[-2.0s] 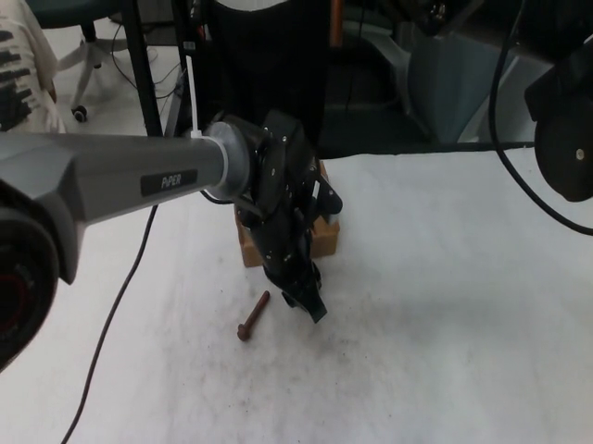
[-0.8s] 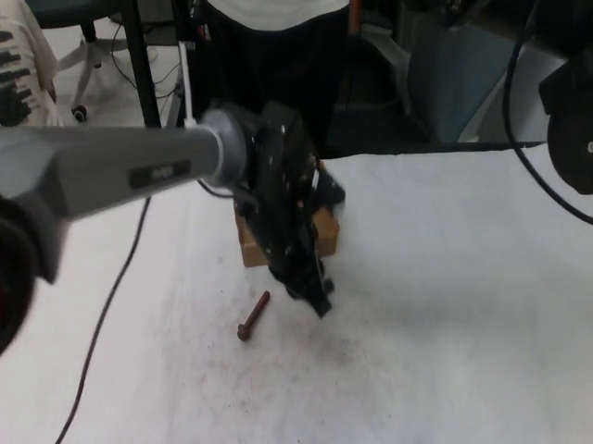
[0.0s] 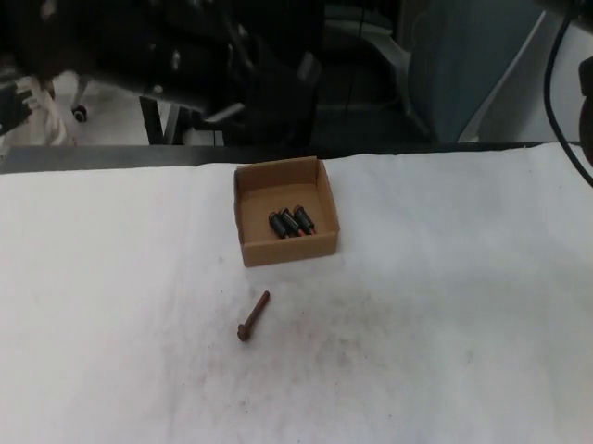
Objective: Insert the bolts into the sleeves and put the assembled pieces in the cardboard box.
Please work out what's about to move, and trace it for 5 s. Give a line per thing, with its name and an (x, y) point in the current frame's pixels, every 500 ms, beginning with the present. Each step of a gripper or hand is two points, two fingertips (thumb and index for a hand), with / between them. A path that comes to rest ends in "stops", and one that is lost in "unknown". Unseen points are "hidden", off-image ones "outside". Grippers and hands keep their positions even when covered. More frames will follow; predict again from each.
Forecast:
black sleeve: (298, 79) (275, 118) (263, 146) (268, 153) (268, 153) (268, 155) (269, 156) (269, 149) (270, 131) (260, 121) (250, 111)
rusty bolt: hidden hidden (312, 25) (292, 26) (271, 41) (269, 53) (268, 64) (268, 63) (267, 60) (261, 55) (252, 49)
left gripper: (298, 94)/(289, 81) (280, 141)/(270, 123) (271, 174)/(261, 152) (275, 182)/(266, 157) (275, 183)/(266, 158) (276, 184)/(266, 159) (276, 186)/(267, 161) (276, 179)/(267, 154) (277, 160)/(268, 136) (267, 150)/(258, 126) (256, 141)/(249, 117)
right gripper: outside outside (317, 0)/(321, 7) outside (262, 4)/(268, 15) (260, 15)/(266, 28) (258, 25)/(264, 42) (258, 24)/(264, 41) (258, 22)/(263, 39) (255, 17)/(260, 34) (248, 13)/(253, 31)

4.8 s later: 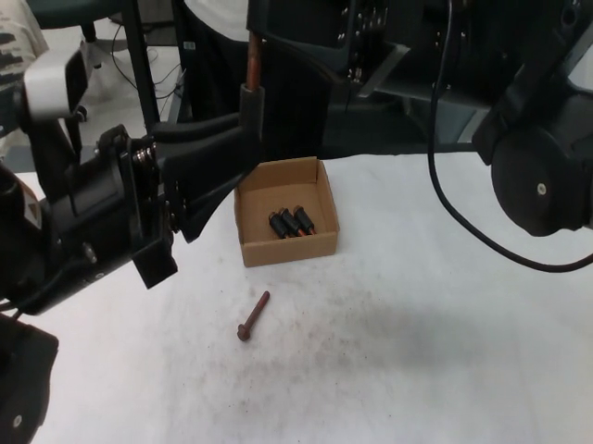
black sleeve: (251, 114) (249, 107) (246, 103) (243, 99) (241, 96) (240, 93) (239, 93) (240, 96) (242, 101) (247, 111) (257, 129)
rusty bolt: (254, 50) (250, 48) (246, 50) (242, 51) (239, 53) (237, 53) (236, 54) (238, 73) (241, 103) (247, 126) (257, 139)
left gripper: (257, 142)/(249, 119) (256, 138)/(247, 114) (254, 134)/(245, 110) (252, 130)/(243, 106) (250, 126)/(241, 103) (248, 124)/(239, 101) (247, 124)/(238, 101) (248, 127)/(239, 104) (249, 130)/(239, 108) (253, 137)/(244, 116) (262, 150)/(255, 131)
right gripper: (250, 15)/(255, 32) (244, 10)/(249, 28) (241, 17)/(247, 36) (239, 24)/(245, 44) (237, 30)/(243, 50) (234, 31)/(241, 51) (233, 32)/(242, 53) (263, 24)/(271, 41) (312, 9)/(318, 20) (354, 25)/(358, 33) (387, 86)/(391, 98)

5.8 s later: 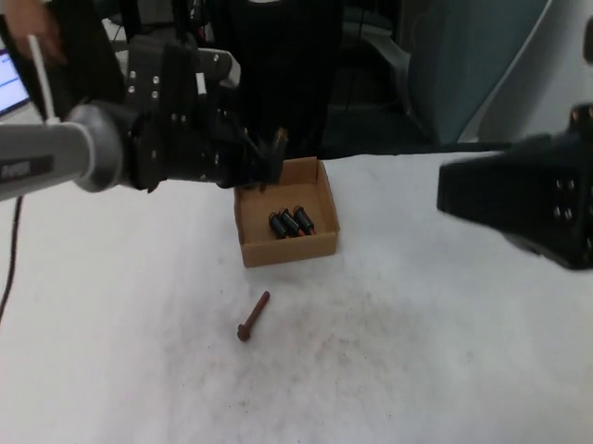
black sleeve: (274, 158) (269, 191) (267, 203) (273, 223) (273, 230) stops
rusty bolt: (272, 160) (268, 194) (265, 207) (271, 224) (272, 230) stops
left gripper: (276, 170)/(271, 155) (273, 198)/(267, 185) (271, 209)/(265, 197) (277, 208)/(264, 187) (260, 190)/(259, 172) (223, 117)/(219, 98) (216, 221)/(205, 195) (217, 312)/(201, 282) outside outside outside
right gripper: (440, 185)/(442, 202) (451, 225)/(453, 241) (450, 228)/(452, 244) (448, 223)/(450, 239) (438, 220)/(439, 236) (414, 182)/(416, 198) (396, 217)/(395, 217) (380, 247)/(376, 234) (363, 240)/(358, 226) (346, 232)/(341, 217) (339, 228)/(333, 212)
human hand: (58, 43)/(64, 63) (110, 36)/(115, 55) (124, 46)/(128, 64) (126, 50)/(130, 68) (120, 28)/(122, 45) outside outside (139, 54)/(143, 73) (146, 47)/(145, 66) (154, 40)/(147, 59) outside

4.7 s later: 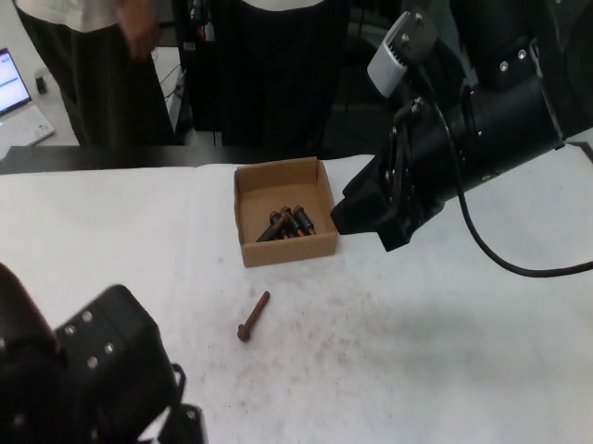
left gripper: outside outside outside outside outside outside outside outside outside (243, 442)/(246, 431) (223, 368)/(224, 322)
right gripper: (339, 229)/(334, 214) (338, 227)/(333, 212) (338, 227)/(333, 211) (335, 225)/(329, 209) (334, 220)/(327, 203) (333, 220)/(327, 203) (332, 217)/(326, 200) (330, 214)/(324, 197) (331, 212)/(326, 195) (339, 205)/(334, 188) (335, 234)/(330, 218)
human hand: (157, 37)/(147, 56) outside outside outside outside outside outside outside outside outside (49, 109)/(50, 121)

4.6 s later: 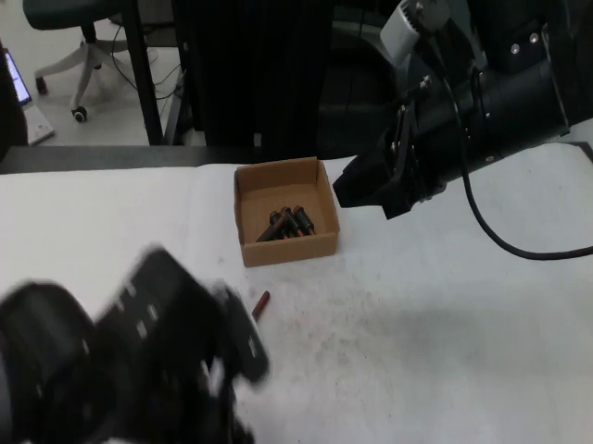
left gripper: (243, 442)/(246, 431) (218, 349)/(219, 294) (198, 320)/(203, 270) (179, 291)/(187, 246) (163, 269)/(174, 228) (161, 275)/(172, 235) (159, 281)/(170, 241) (157, 286)/(170, 245) (157, 286)/(170, 245) (156, 292)/(170, 253) (157, 293)/(171, 253)
right gripper: (341, 203)/(335, 186) (334, 241)/(329, 227) (315, 262)/(306, 244) (296, 282)/(283, 262) (281, 302)/(264, 280) (284, 322)/(262, 296) (285, 339)/(259, 311) (283, 352)/(255, 325) (270, 363)/(245, 327) (253, 336)/(233, 300) (247, 300)/(228, 267)

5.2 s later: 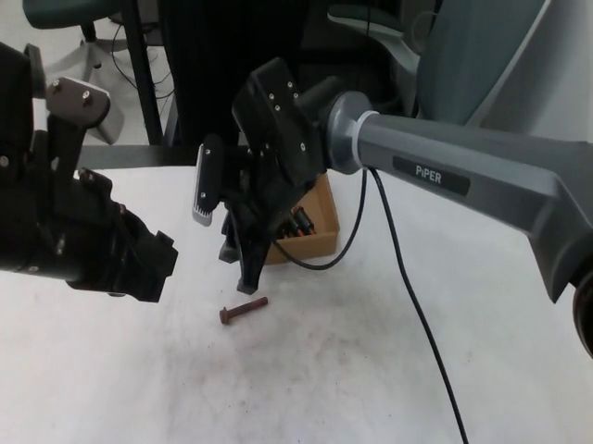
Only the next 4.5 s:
right gripper: (246, 289)/(228, 256) (249, 312)/(232, 287) (252, 335)/(235, 317) (249, 340)/(231, 321) (255, 335)/(237, 314) (255, 335)/(237, 314) (259, 332)/(245, 313) (263, 328)/(252, 313) (262, 329)/(250, 308) (252, 322)/(245, 310)

